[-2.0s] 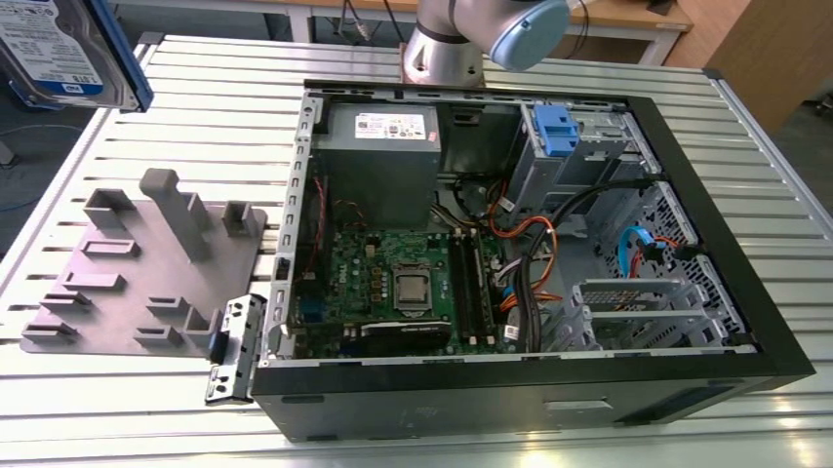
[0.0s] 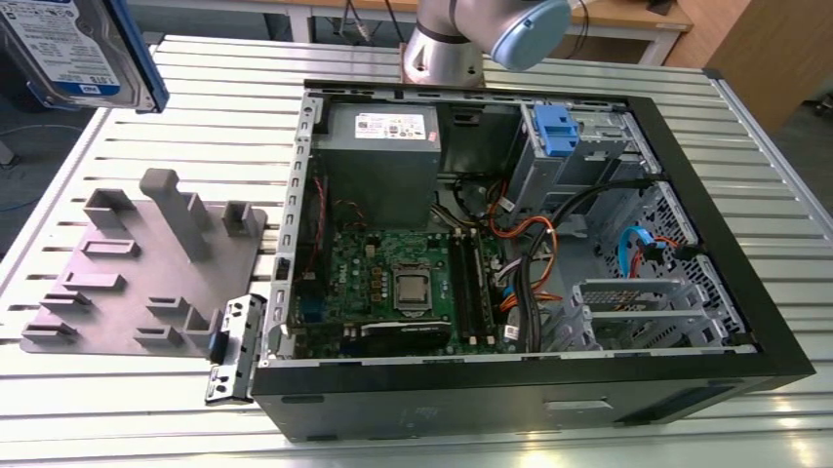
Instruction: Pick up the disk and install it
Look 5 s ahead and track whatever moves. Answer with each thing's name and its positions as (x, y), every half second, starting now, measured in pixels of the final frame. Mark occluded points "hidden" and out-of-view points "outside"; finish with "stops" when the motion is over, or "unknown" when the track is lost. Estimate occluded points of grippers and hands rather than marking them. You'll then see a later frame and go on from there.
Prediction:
hard disk in blue caddy: (73, 44) (74, 44) (76, 44) (78, 44) (81, 44) (84, 44) (87, 44) stops

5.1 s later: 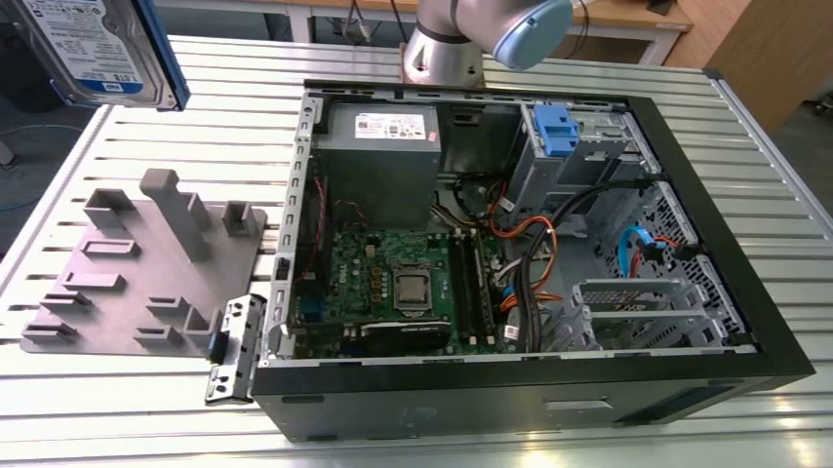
hard disk in blue caddy: (94, 43) (95, 43) (96, 43) (98, 43) (100, 43) (102, 43) (104, 44) (107, 44) (111, 44) stops

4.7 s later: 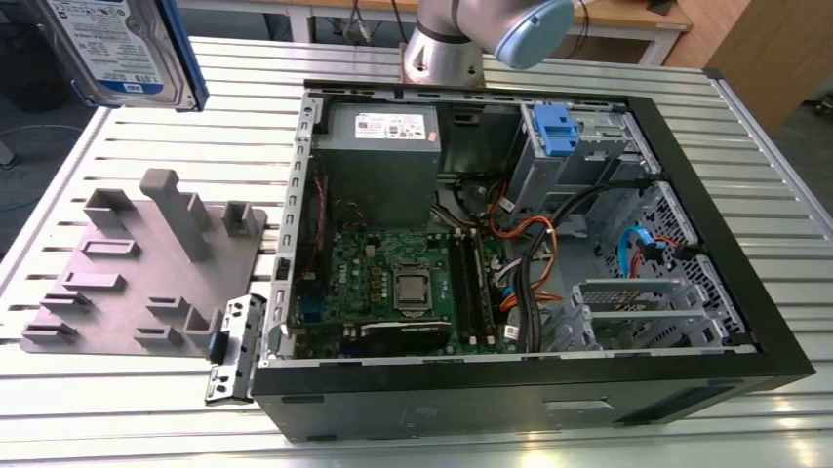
hard disk in blue caddy: (115, 44) (118, 44) (122, 44) (125, 44) (130, 44) (133, 44) (137, 44) (142, 44) (146, 44) (151, 44) (155, 45)

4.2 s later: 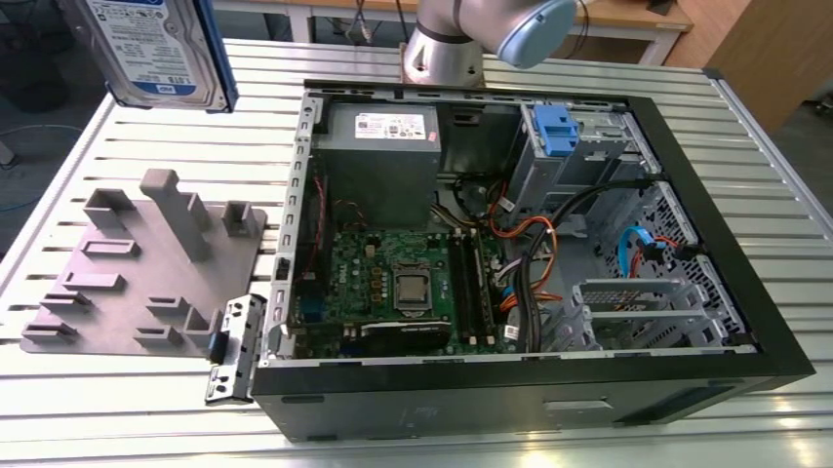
hard disk in blue caddy: (148, 44) (153, 45) (157, 45) (161, 45) (165, 45) (172, 45) (179, 45) (186, 45) (193, 45) (200, 45) (208, 45)

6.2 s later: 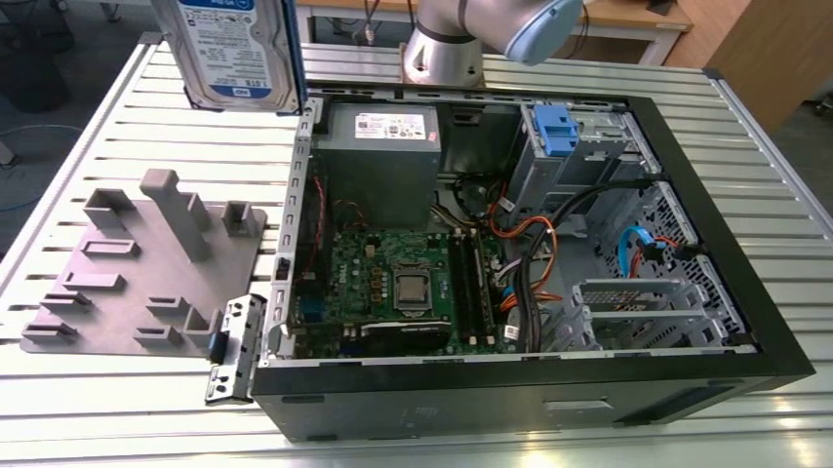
hard disk in blue caddy: (229, 45) (238, 45) (248, 45) (256, 45) (260, 45) (263, 45) (265, 45) (270, 46) (278, 46) (287, 47) (295, 47)

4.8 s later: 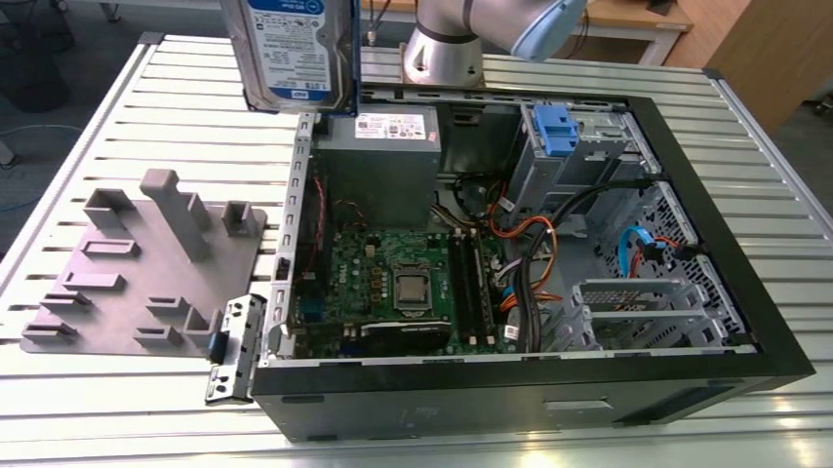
hard disk in blue caddy: (292, 47) (302, 47) (312, 47) (321, 47) (330, 47) (338, 47) (346, 47) (354, 48) (365, 48) (375, 48) (381, 48)

